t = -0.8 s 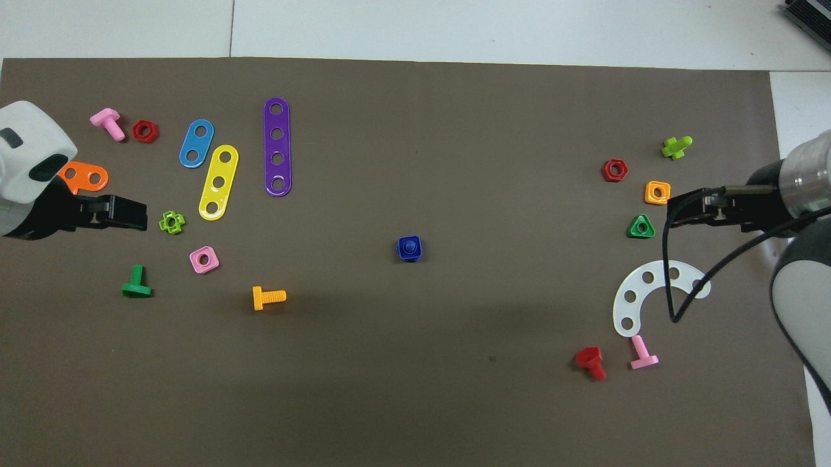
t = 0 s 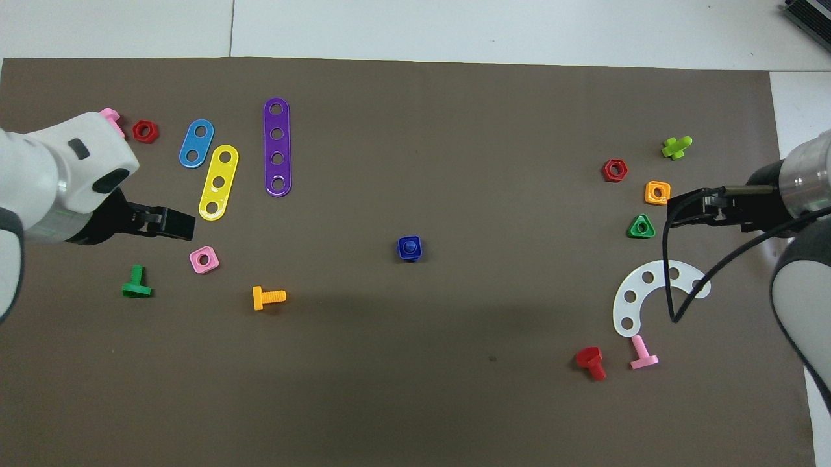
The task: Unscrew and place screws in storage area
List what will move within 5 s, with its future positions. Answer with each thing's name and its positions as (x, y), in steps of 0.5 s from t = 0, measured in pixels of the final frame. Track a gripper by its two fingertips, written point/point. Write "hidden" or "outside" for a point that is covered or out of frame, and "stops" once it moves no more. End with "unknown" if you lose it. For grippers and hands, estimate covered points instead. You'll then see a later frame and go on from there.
blue square nut: (409, 246) (409, 246) (409, 246) (409, 246) (409, 246) hidden hidden hidden (335, 205) (289, 227) (275, 240)
robot's left gripper: (189, 230)/(124, 224) (351, 216)/(295, 223) (423, 224)/(373, 233) (431, 229)/(387, 234) (430, 245)/(391, 247) (426, 247)/(393, 247) (421, 246)/(399, 246) (422, 239)/(398, 241) (349, 205)/(325, 206) (296, 224)/(273, 223) (285, 241)/(261, 238)
robot's right gripper: (742, 223)/(673, 220) (745, 223)/(676, 219) (745, 223)/(676, 219) (745, 223)/(676, 219) (745, 223)/(676, 219) (745, 223)/(676, 219) (746, 223)/(677, 219) (750, 223)/(681, 218) (711, 218)/(644, 215) (565, 221)/(509, 215) (466, 234)/(420, 230)

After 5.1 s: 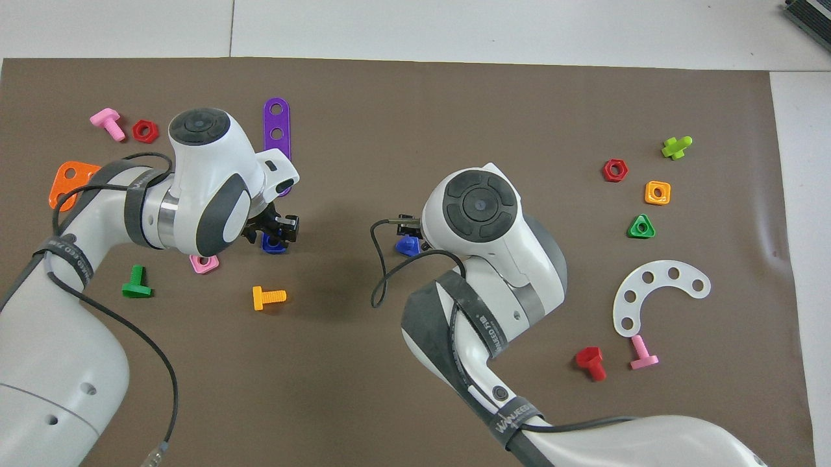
blue triangular-head screw: (409, 246) hidden hidden hidden hidden (484, 224) (544, 223) (578, 223) stops
robot's left gripper: (284, 240)/(255, 236) (280, 231)/(234, 225) (189, 229)/(136, 223) (147, 247)/(86, 244) (125, 247)/(57, 248) (105, 252)/(37, 256) (93, 256)/(25, 262) (80, 225)/(7, 229) (80, 214)/(6, 217) (82, 214)/(9, 217) (64, 199)/outside
robot's right gripper: (462, 235)/(418, 231) (427, 234)/(389, 232) (425, 233)/(396, 232) (426, 239)/(403, 238) (418, 239)/(409, 238) (501, 214)/(491, 213) (578, 210)/(569, 209) (595, 215)/(575, 213) (635, 192)/(586, 186) (720, 183)/(658, 172) (775, 199)/(703, 189)

